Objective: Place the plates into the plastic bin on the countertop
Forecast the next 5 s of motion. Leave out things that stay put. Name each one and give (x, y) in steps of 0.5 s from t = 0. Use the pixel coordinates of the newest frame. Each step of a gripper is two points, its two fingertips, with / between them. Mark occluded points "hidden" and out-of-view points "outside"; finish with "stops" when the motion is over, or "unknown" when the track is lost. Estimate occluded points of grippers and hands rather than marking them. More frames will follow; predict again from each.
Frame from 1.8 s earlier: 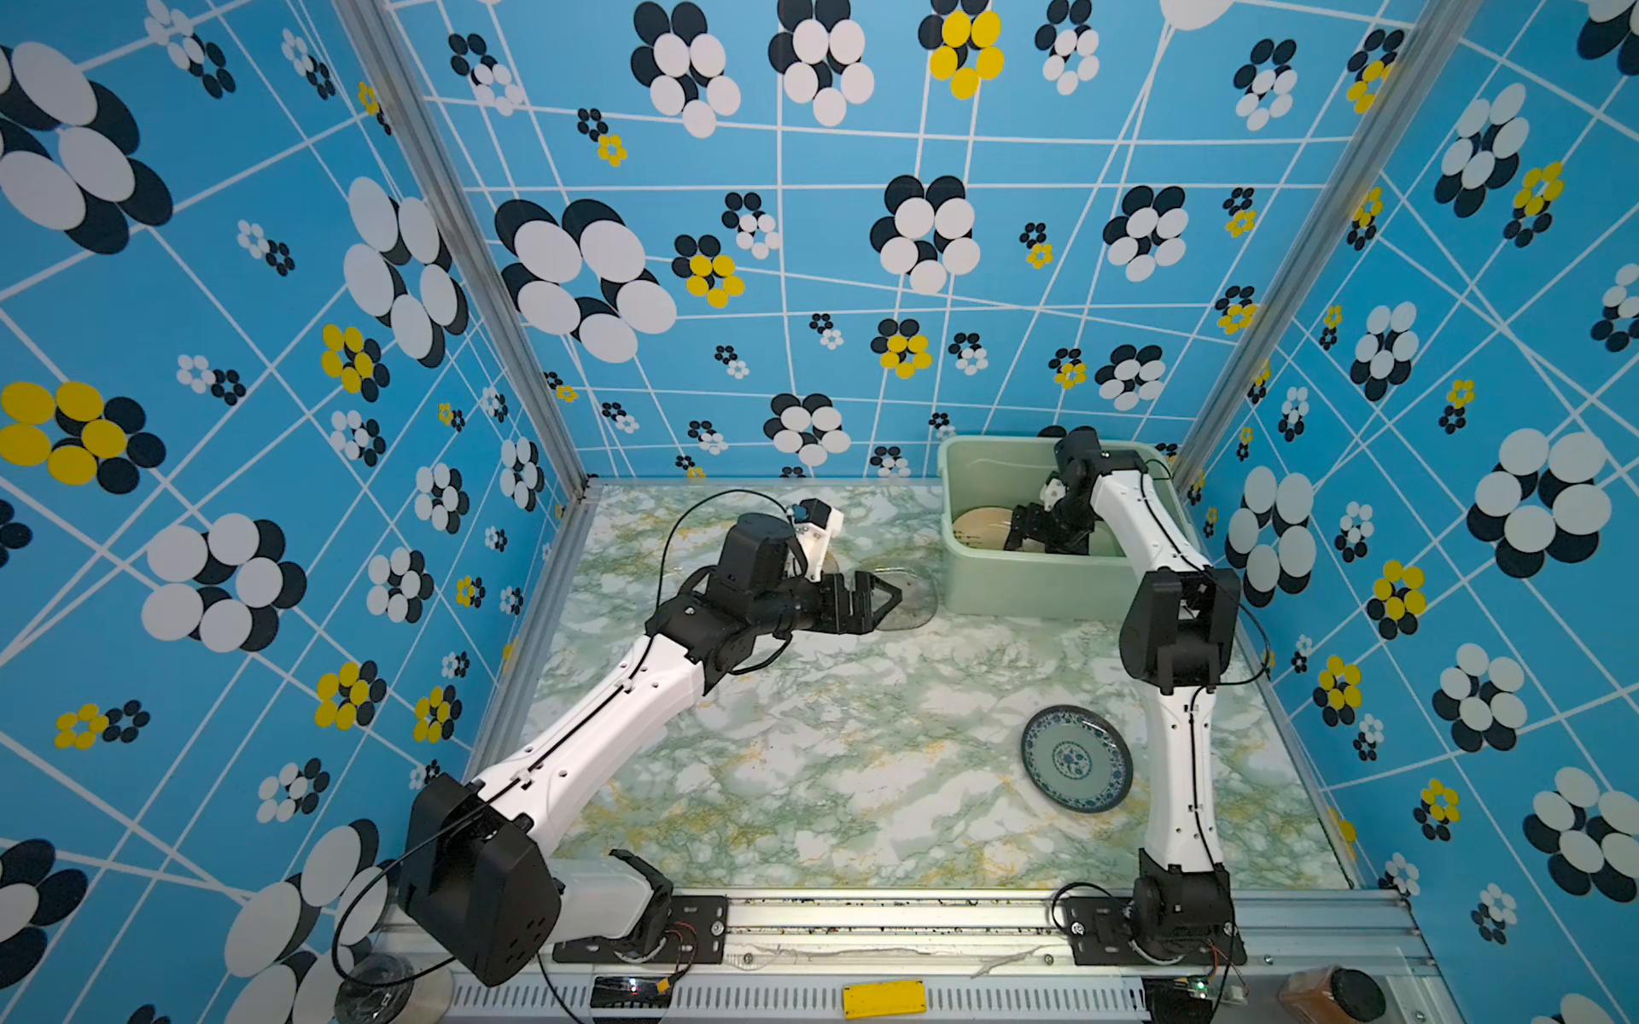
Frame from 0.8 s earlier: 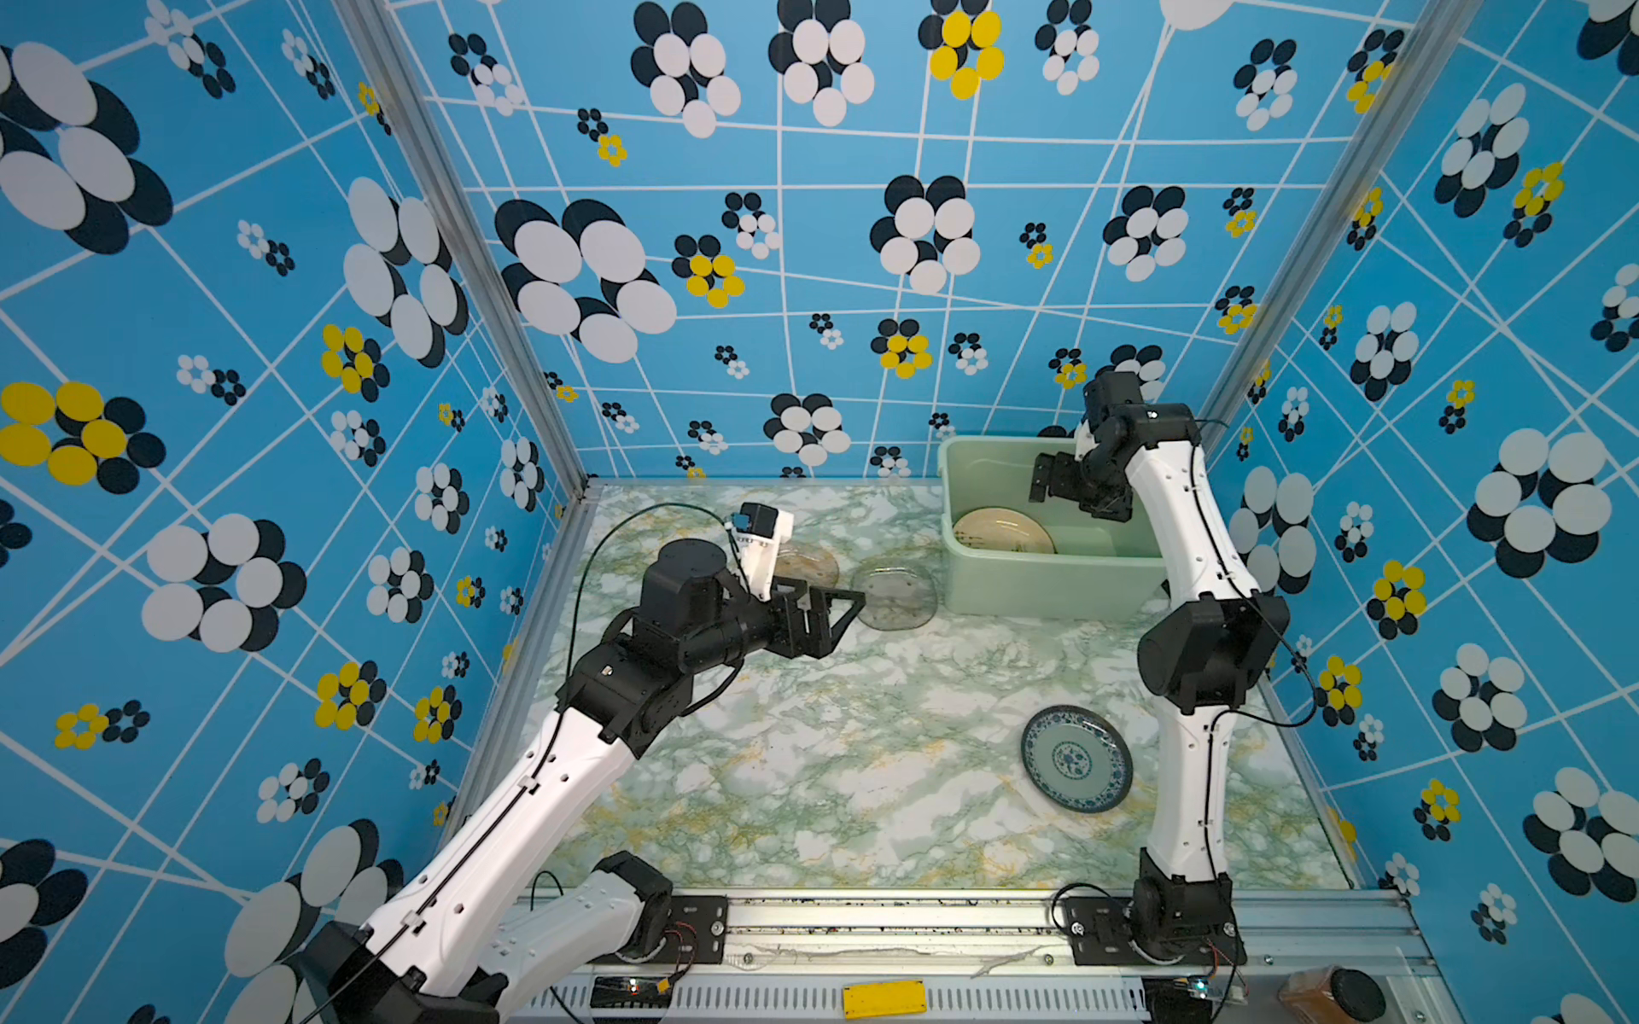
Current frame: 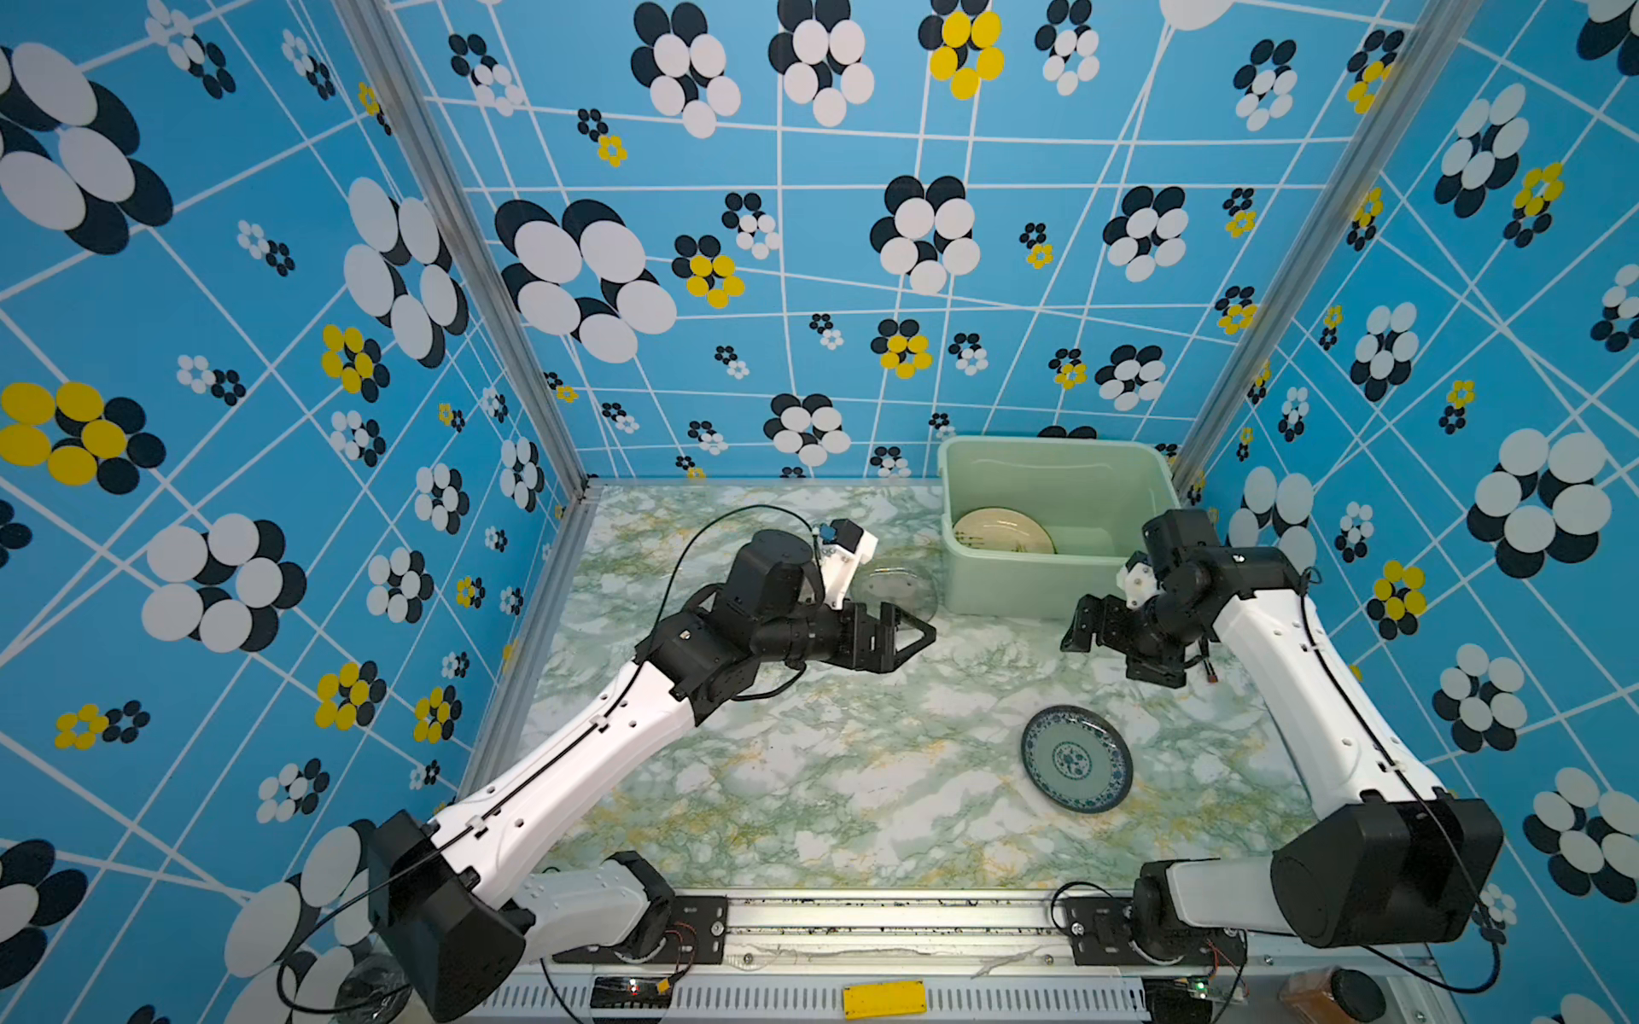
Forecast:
blue patterned plate: (1076, 758) (1076, 758) (1076, 758) (1055, 746) (1002, 716) (976, 699) stops
robot's left gripper: (884, 625)/(935, 633) (913, 684)/(967, 664) (888, 688)/(938, 662) (872, 680)/(921, 655) (839, 669)/(887, 650) (859, 684)/(908, 675) (884, 681)/(926, 676) (909, 704)/(949, 697) (928, 710)/(967, 703) stops
robot's right gripper: (1064, 647)/(1126, 672) (1089, 701)/(1154, 741) (1087, 735)/(1149, 779) (1067, 744)/(1113, 782) (1007, 735)/(1051, 757) (989, 711)/(1030, 726) (1011, 701)/(1047, 721) (997, 689)/(1026, 712) (992, 685)/(1014, 705) stops

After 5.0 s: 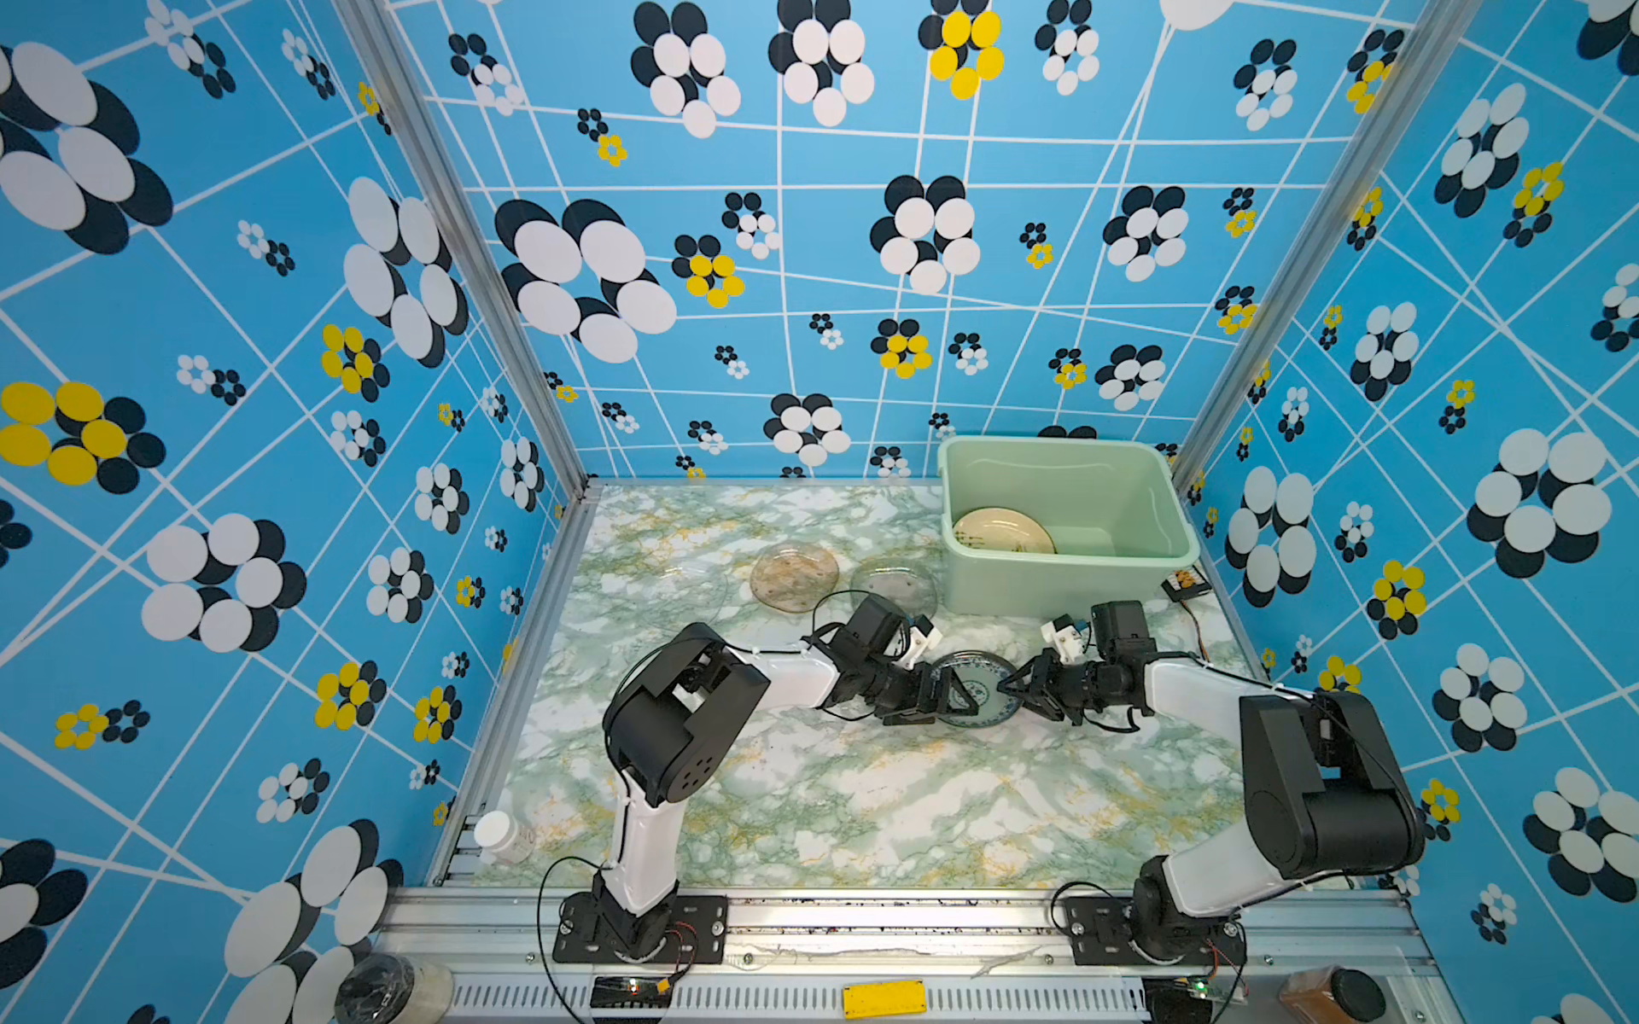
blue patterned plate: (973, 689) (984, 680) (1001, 663) (1029, 556) (1024, 477) (1018, 500) (1013, 524) (1005, 532) stops
robot's left gripper: (935, 714)/(973, 706) (937, 716)/(976, 709) (928, 678)/(969, 676) (822, 581)/(872, 596) (793, 583)/(848, 601) (822, 585)/(873, 603) (853, 577)/(902, 599) (857, 577)/(906, 599) (857, 579)/(906, 600) (847, 578)/(898, 595) (769, 531)/(828, 533)
robot's right gripper: (998, 688)/(1007, 697) (998, 689)/(1001, 691) (1030, 670)/(1032, 673) (1064, 552)/(1067, 555) (1054, 479)/(1057, 481) (1048, 498)/(1052, 500) (1038, 527)/(1041, 529) (1031, 533)/(1040, 540) (1024, 537)/(1040, 548) (1007, 540)/(1039, 560) (1027, 500)/(1070, 523)

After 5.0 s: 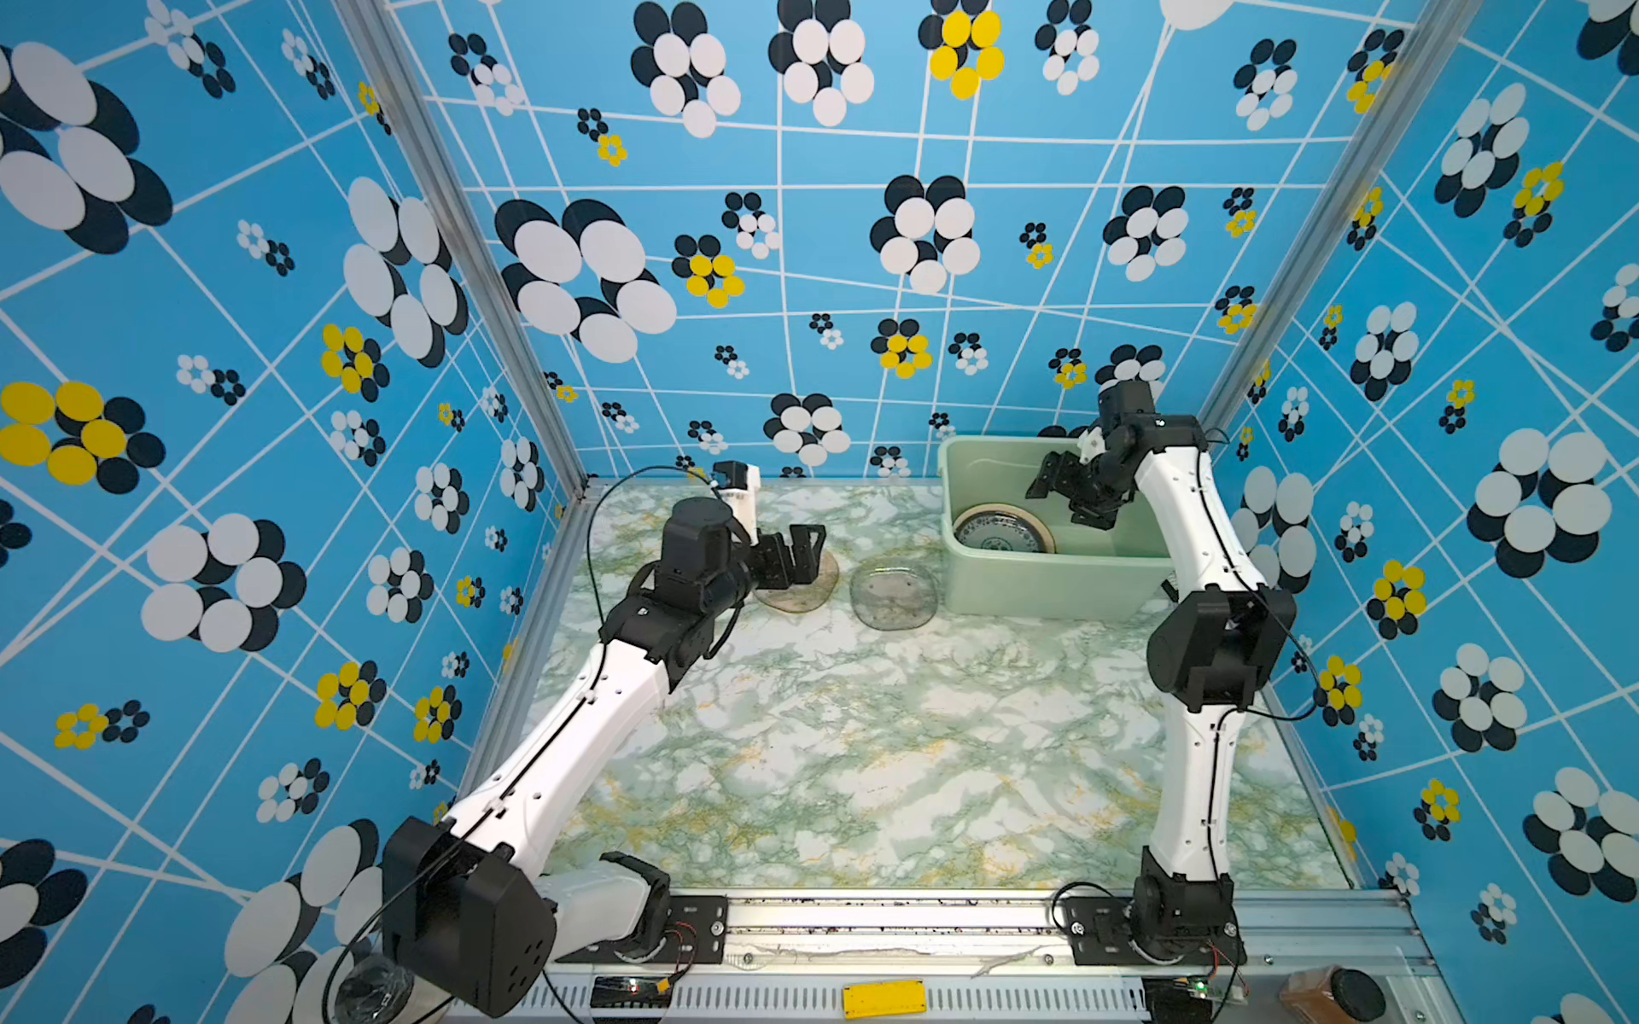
grey glass plate: (894, 594) (894, 594) (894, 594) (894, 594) (894, 594) (894, 594) (892, 600) (901, 620) (894, 591) (962, 513) (1008, 502)
robot's left gripper: (760, 530)/(821, 530) (678, 563)/(733, 543) (665, 641)/(712, 605) (695, 645)/(749, 615) (698, 654)/(751, 625) (699, 661)/(752, 632) (698, 669)/(752, 639) (698, 667)/(752, 637) (715, 657)/(769, 633) (764, 621)/(823, 627) (801, 617)/(858, 625)
robot's right gripper: (1029, 495)/(1072, 517) (1008, 479)/(1051, 498) (943, 632)/(982, 658) (908, 654)/(921, 694) (877, 626)/(878, 660) (883, 616)/(882, 642) (877, 633)/(877, 638) (907, 660)/(907, 661) (940, 622)/(941, 622) (1007, 521)/(1008, 521) (1084, 508)/(1085, 509)

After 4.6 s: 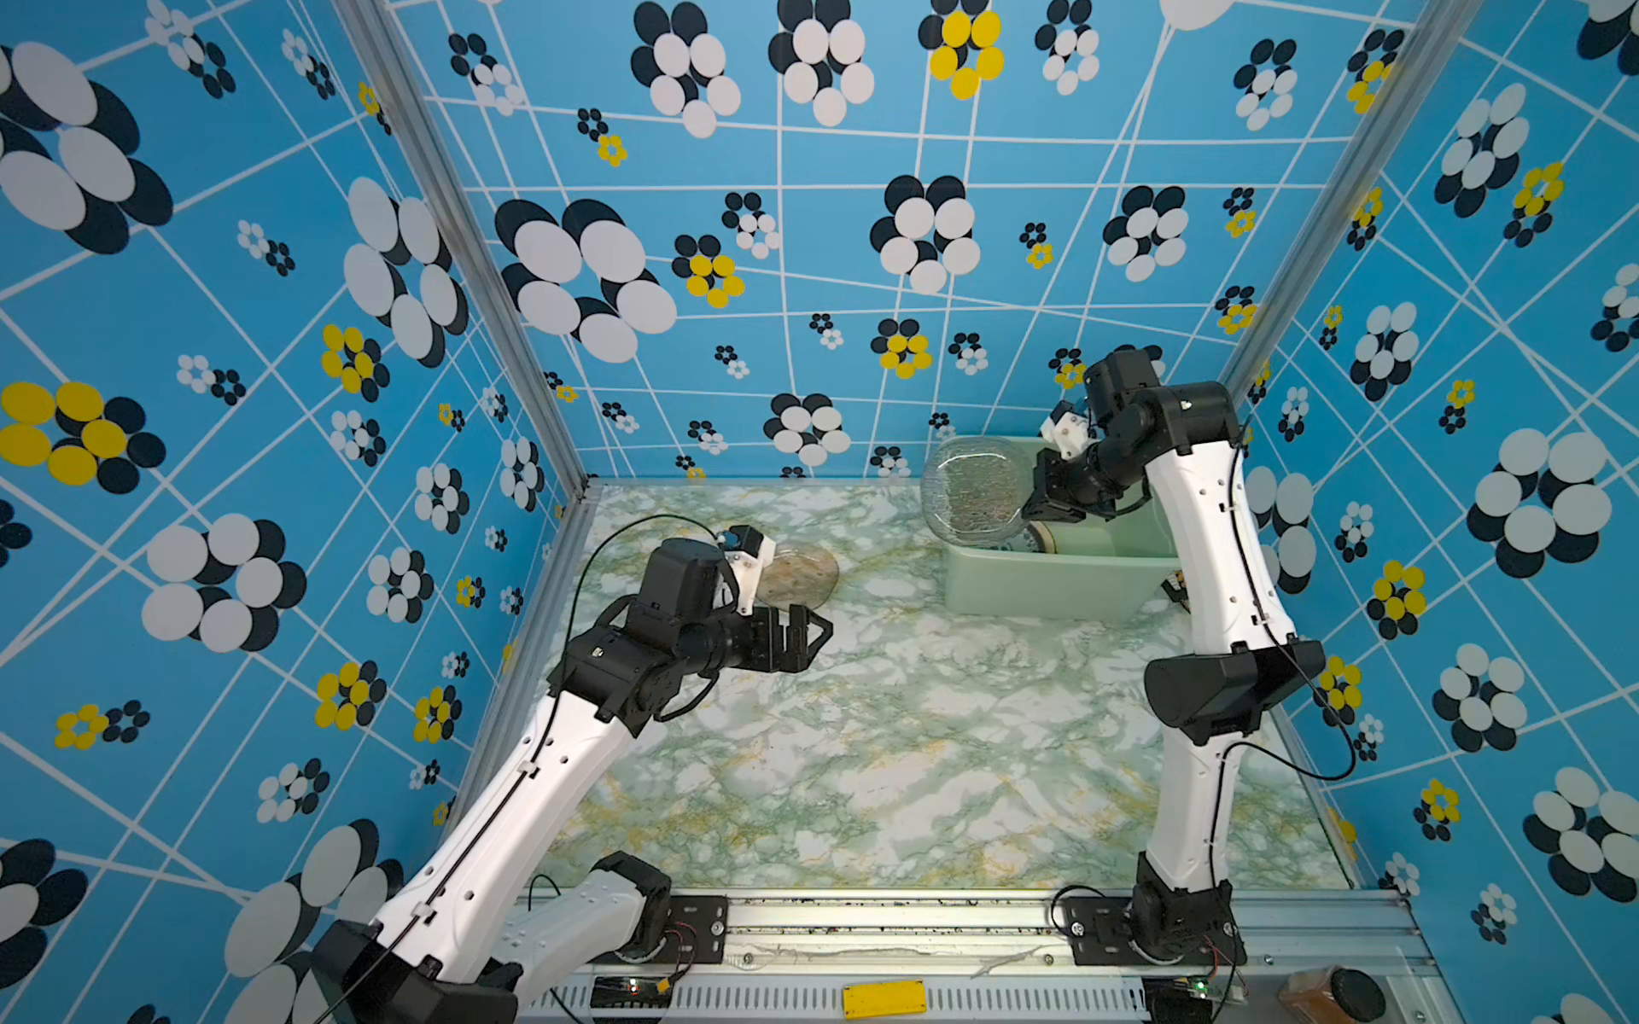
grey glass plate: (981, 492) (1017, 506) (1019, 519) (1010, 527) (1003, 533) (998, 538) (1001, 540) (1001, 540) hidden (1001, 540) (1001, 540)
robot's left gripper: (774, 623)/(833, 629) (807, 620)/(865, 629) (833, 616)/(890, 625) (840, 620)/(897, 628) (841, 620)/(897, 629) (842, 617)/(899, 625) (825, 603)/(885, 612) (731, 588)/(796, 581) (680, 637)/(749, 624) (688, 655)/(754, 638) (700, 659)/(760, 631)
robot's right gripper: (1026, 514)/(1028, 515) (1078, 517)/(1079, 518) (1059, 539)/(1061, 539) (1052, 547)/(1055, 548) (1047, 549)/(1054, 552) (1029, 545)/(1040, 550) (1021, 516)/(1050, 528) (1002, 469)/(1041, 478) (917, 537)/(954, 551) (819, 583)/(851, 598) (802, 597)/(830, 609)

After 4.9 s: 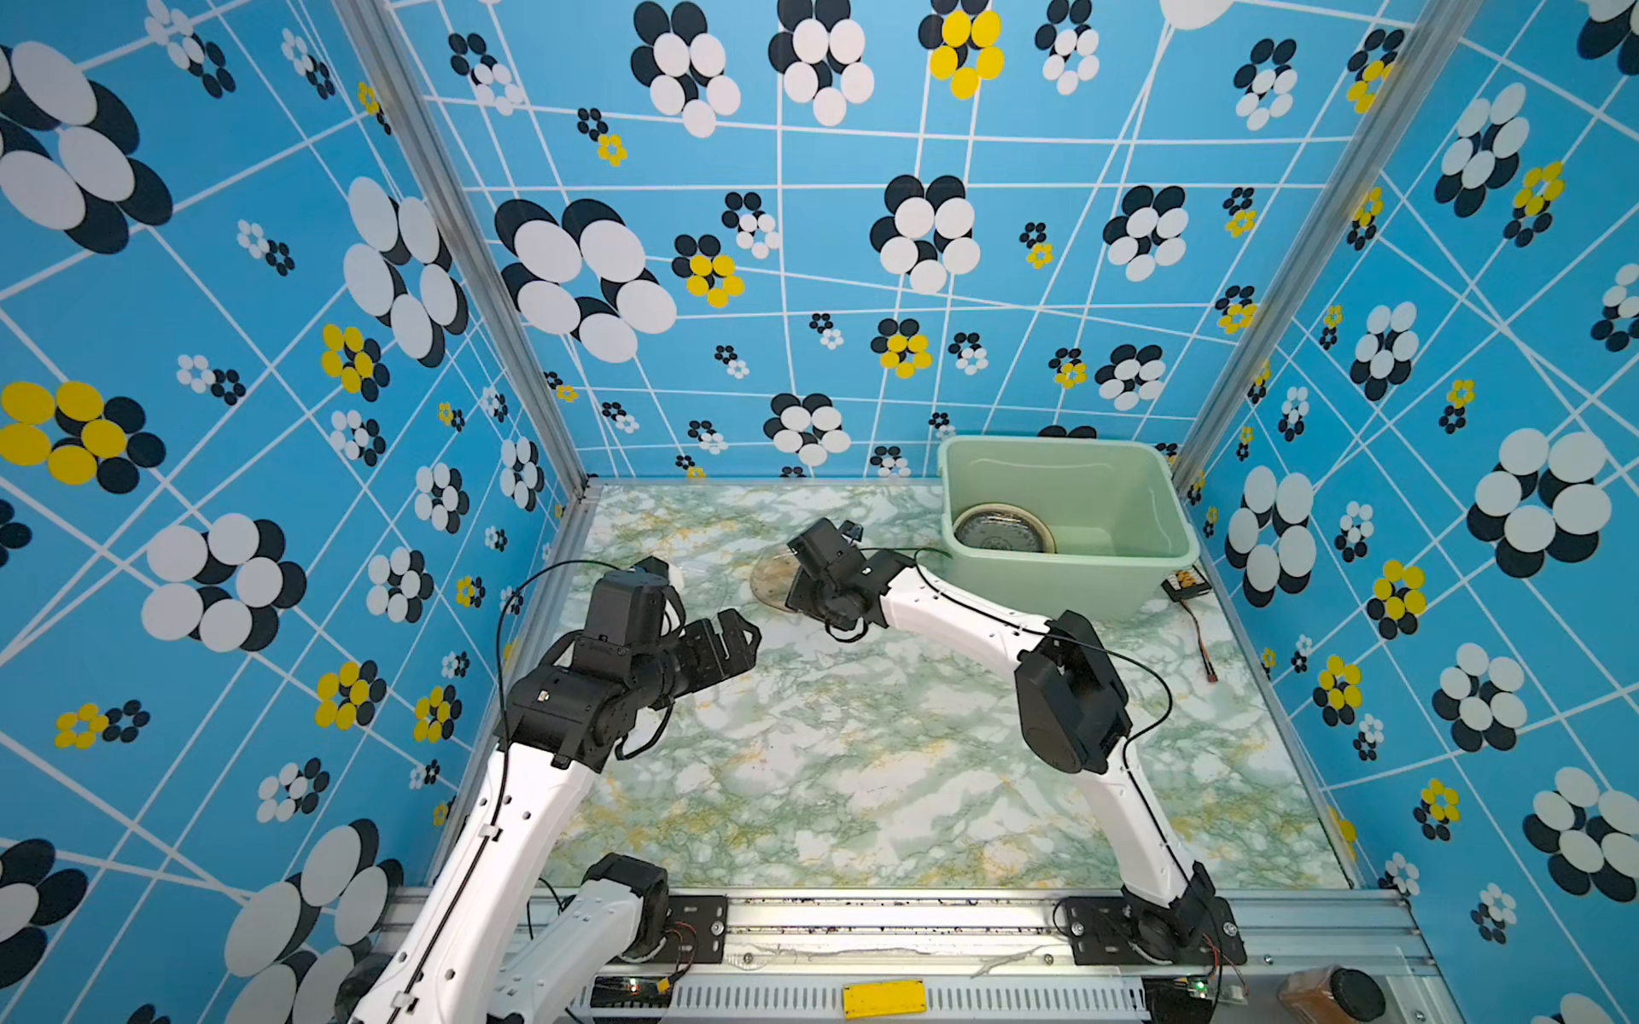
amber glass plate: (794, 576) (792, 578) (789, 582) (802, 595) (834, 600) (891, 557) (990, 497) (1040, 482) (1031, 506) (1015, 528) (1006, 531)
robot's left gripper: (698, 659)/(759, 634) (707, 660)/(765, 630) (710, 661)/(767, 631) (710, 657)/(767, 626) (702, 650)/(760, 625) (739, 616)/(805, 626) (805, 601)/(864, 642) (835, 600)/(890, 638) (851, 609)/(903, 646) stops
robot's right gripper: (794, 593)/(825, 606) (819, 599)/(841, 610) (816, 592)/(824, 596) (843, 605)/(844, 605) (878, 612)/(879, 612) (937, 538)/(939, 538) (1047, 497)/(1048, 498) (1090, 484)/(1091, 484) (1071, 506)/(1072, 506) (1061, 534)/(1062, 534) (1051, 539)/(1054, 540)

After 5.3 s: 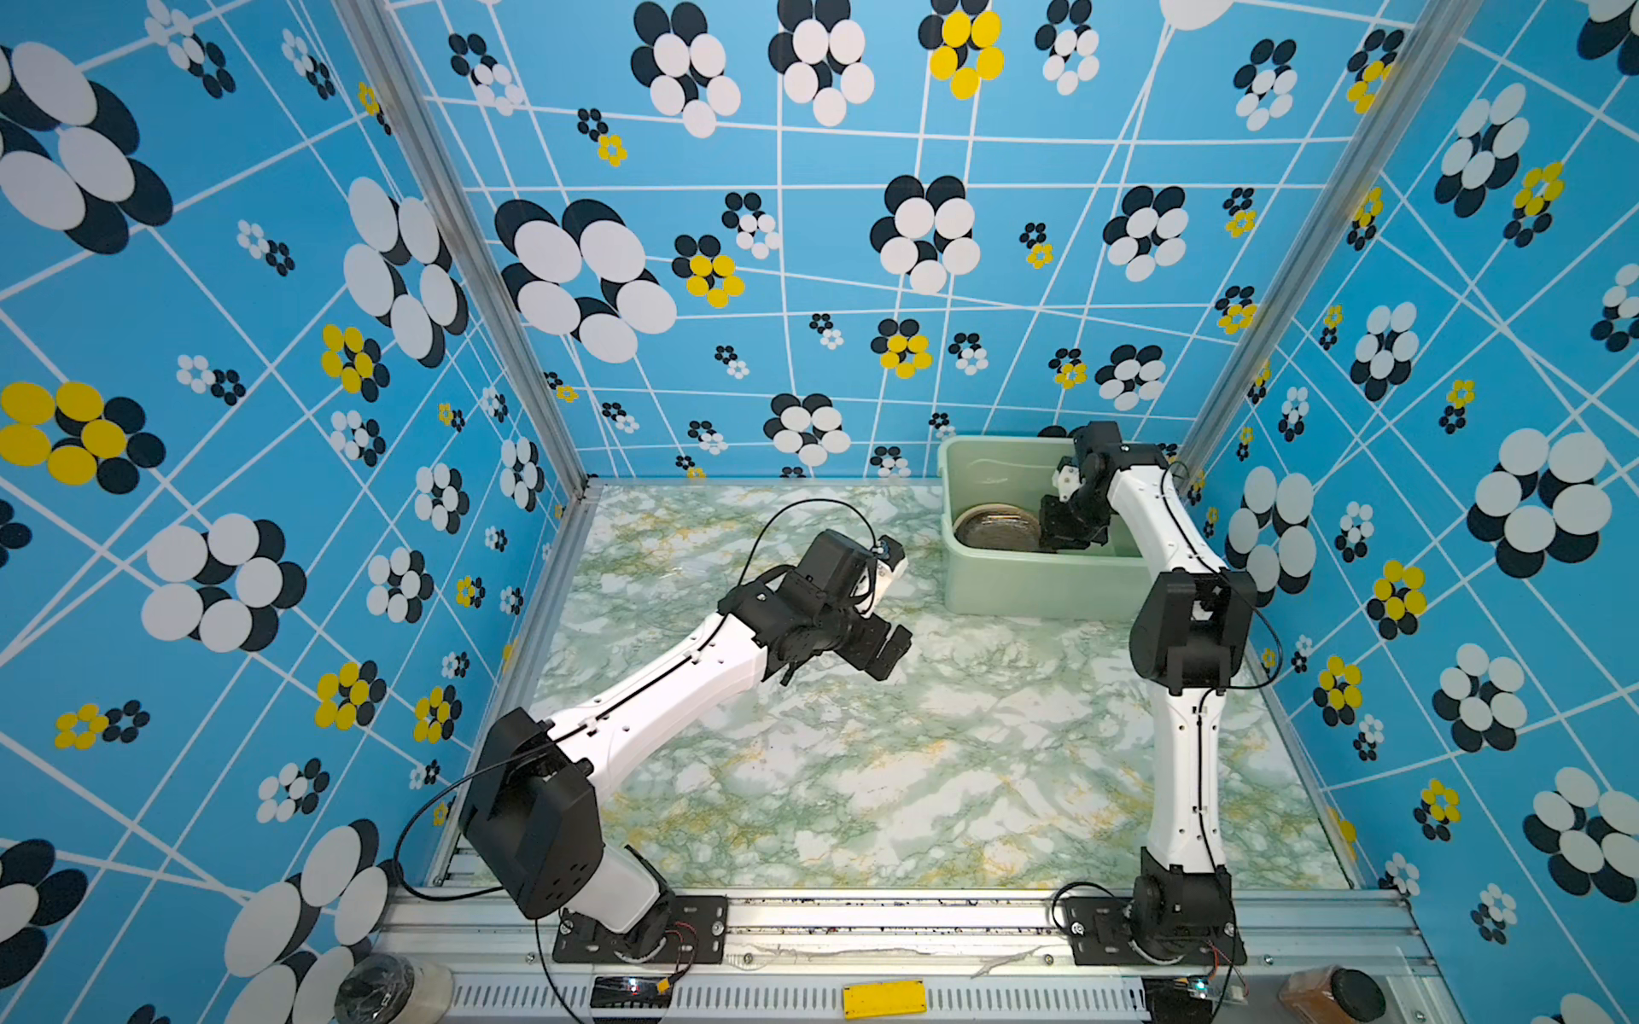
clear glass plate: (697, 609) (697, 609) (697, 609) (697, 609) (697, 609) (697, 609) (697, 609) (704, 617) (712, 625) (741, 639) (802, 661)
robot's left gripper: (855, 606)/(907, 644) (835, 587)/(893, 620) (706, 571)/(769, 559) (654, 633)/(700, 589) (645, 680)/(669, 626) (647, 683)/(665, 640) (654, 646)/(665, 615) (657, 625)/(661, 616) (658, 630)/(659, 629) (705, 651)/(705, 651) (756, 673)/(757, 672)
robot's right gripper: (1042, 544)/(1053, 546) (1028, 526)/(1065, 535) (1020, 461)/(1063, 479) (861, 551)/(901, 563) (778, 723)/(816, 687) (787, 763)/(808, 714) (792, 758)/(813, 709) (798, 742)/(819, 697) (809, 722)/(835, 682) (859, 615)/(903, 599) (906, 609)/(950, 606)

